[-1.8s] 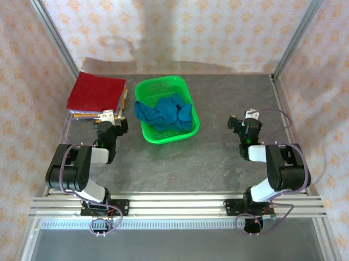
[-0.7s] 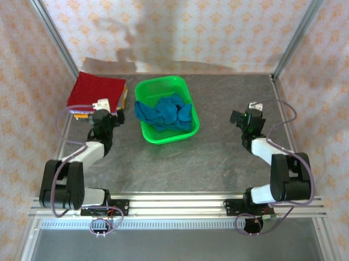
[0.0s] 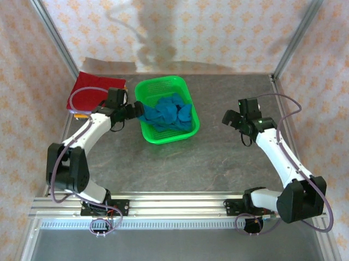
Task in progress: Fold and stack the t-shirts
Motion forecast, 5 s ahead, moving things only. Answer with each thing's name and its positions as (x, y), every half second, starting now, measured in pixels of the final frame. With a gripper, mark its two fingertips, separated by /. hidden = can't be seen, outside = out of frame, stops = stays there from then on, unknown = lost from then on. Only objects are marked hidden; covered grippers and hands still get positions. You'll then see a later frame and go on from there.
green plastic basket: (166, 110) (182, 107) (193, 105) (196, 105) (219, 103) (248, 102) (258, 101) stops
blue t-shirt: (166, 114) (183, 111) (194, 110) (197, 109) (220, 109) (248, 108) (256, 108) (255, 106) (246, 95) (229, 96) (194, 135)
robot's left gripper: (122, 114)/(140, 109) (150, 120)/(166, 117) (164, 114)/(181, 114) (139, 131)/(157, 128) (131, 146)/(149, 142) (133, 145)/(151, 140) (135, 144)/(152, 139) (139, 143)/(156, 138) (140, 137)/(158, 132) (133, 138)/(151, 131) (121, 150)/(139, 143)
robot's right gripper: (229, 119)/(247, 127) (228, 125)/(246, 134) (204, 113)/(223, 120) (188, 111)/(205, 110) (216, 110)/(232, 113) (244, 105)/(261, 110) (249, 108)/(264, 113) (254, 108)/(255, 109) (258, 90)/(259, 90) (222, 77)/(224, 78) (171, 114)/(183, 115)

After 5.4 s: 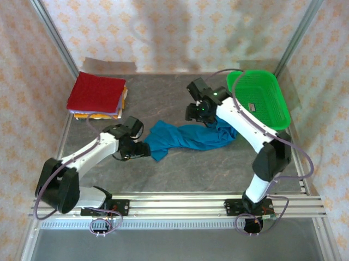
blue t-shirt: (194, 135) (194, 135) (190, 135) (176, 137) (162, 139) (152, 140) (158, 144) (163, 147) (167, 150) stops
robot's left gripper: (132, 157)/(146, 155) (153, 156)/(162, 156) (148, 149)/(148, 149) (97, 135)/(97, 135) (105, 143)/(105, 143) (106, 142)/(106, 142) (89, 100)/(89, 100) (79, 106)/(79, 106) (105, 143)/(113, 138) (120, 135)/(128, 131) (121, 140)/(130, 135)
robot's right gripper: (190, 118)/(203, 119) (204, 126)/(218, 128) (208, 125)/(221, 128) (205, 126)/(218, 130) (172, 129)/(185, 130) (169, 128)/(172, 128) (195, 89)/(195, 89) (237, 110)/(237, 110) (218, 141)/(218, 141) (195, 152)/(198, 153) (192, 120)/(201, 121)

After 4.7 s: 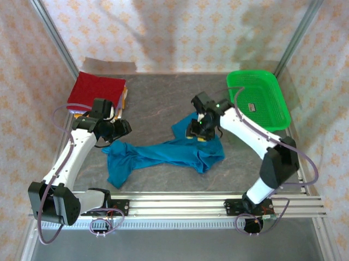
blue t-shirt: (167, 151) (167, 151) (167, 151) (177, 130) (218, 93) (207, 110) (189, 125) (189, 125) (189, 125) (189, 125) (179, 122)
robot's left gripper: (120, 135)/(129, 130) (120, 140)/(129, 135) (121, 141)/(130, 136) (121, 134)/(131, 130) (107, 112)/(116, 106) (99, 127)/(107, 120) (126, 144)/(135, 140) (176, 140)/(186, 142) (202, 151)/(212, 155) (204, 145)/(205, 145) (169, 126)/(169, 126)
robot's right gripper: (190, 137)/(198, 139) (195, 123)/(203, 123) (199, 121)/(204, 120) (200, 106)/(200, 106) (228, 58)/(228, 58) (132, 121)/(140, 121) (170, 107)/(180, 108) (228, 124)/(238, 129) (246, 124)/(254, 130) (244, 125)/(253, 131) (235, 125)/(243, 131)

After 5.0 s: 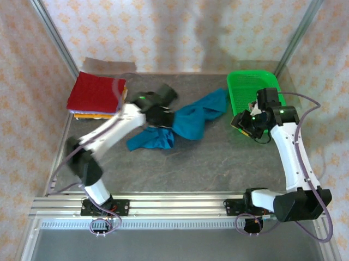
blue t-shirt: (179, 122) (165, 127) (157, 129) (157, 129) (157, 129) (157, 129) (157, 129) (164, 131) (175, 135) stops
robot's left gripper: (167, 125)/(167, 125) (124, 131)/(124, 131) (131, 109)/(131, 109) (127, 119)/(135, 114) (123, 139)/(132, 134) (130, 141)/(139, 137) (137, 144)/(145, 141) (147, 135)/(147, 135) (181, 151)/(185, 150) (160, 141)/(167, 140) (155, 141)/(161, 139)
robot's right gripper: (234, 125)/(243, 131) (216, 125)/(225, 130) (197, 127)/(206, 131) (189, 129)/(197, 132) (189, 133)/(194, 135) (193, 131)/(195, 131) (197, 126)/(197, 126) (206, 121)/(206, 121) (218, 124)/(218, 124) (218, 127)/(218, 127) (217, 128)/(217, 128)

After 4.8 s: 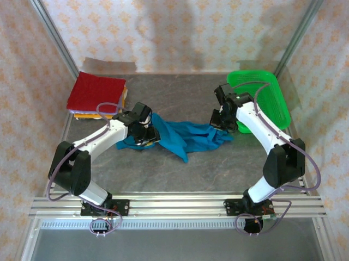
blue t-shirt: (177, 136) (176, 136) (174, 125) (170, 118) (169, 120) (173, 133) (169, 134) (169, 134) (169, 135) (170, 139) (171, 141)
robot's left gripper: (152, 143)/(158, 140) (159, 141)/(160, 140) (145, 96)/(145, 96) (110, 62)/(110, 62) (100, 81)/(100, 81) (120, 111)/(120, 111) (118, 115)/(119, 115) (119, 117)/(120, 117) (119, 117)/(120, 117) (118, 117)/(118, 117) (121, 115)/(121, 115)
robot's right gripper: (217, 128)/(217, 128) (217, 128)/(217, 128) (223, 122)/(223, 122) (241, 99)/(241, 99) (247, 106)/(247, 106) (216, 87)/(223, 89) (216, 142)/(225, 145) (211, 158)/(218, 161) (215, 156)/(216, 156) (215, 156)/(215, 156) (219, 139)/(223, 140)

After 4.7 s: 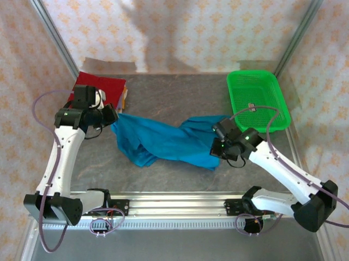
blue t-shirt: (171, 141) (171, 141) (171, 142) (171, 142) (164, 130) (156, 109) (164, 115) (168, 120) (167, 124) (166, 129) (166, 129)
robot's left gripper: (116, 117)/(116, 117) (122, 114)/(123, 114) (122, 118)/(122, 118) (122, 118)/(122, 118) (117, 109)/(117, 109) (94, 63)/(94, 63) (69, 63)/(69, 63) (57, 86)/(57, 86) (112, 90)/(112, 90) (122, 86)/(130, 81) (124, 122)/(133, 117)
robot's right gripper: (217, 152)/(217, 152) (218, 138)/(225, 140) (215, 152)/(223, 155) (214, 150)/(219, 152) (219, 138)/(219, 138) (251, 87)/(251, 87) (287, 73)/(287, 73) (299, 92)/(299, 92) (243, 88)/(243, 88) (229, 77)/(238, 80) (222, 127)/(232, 130)

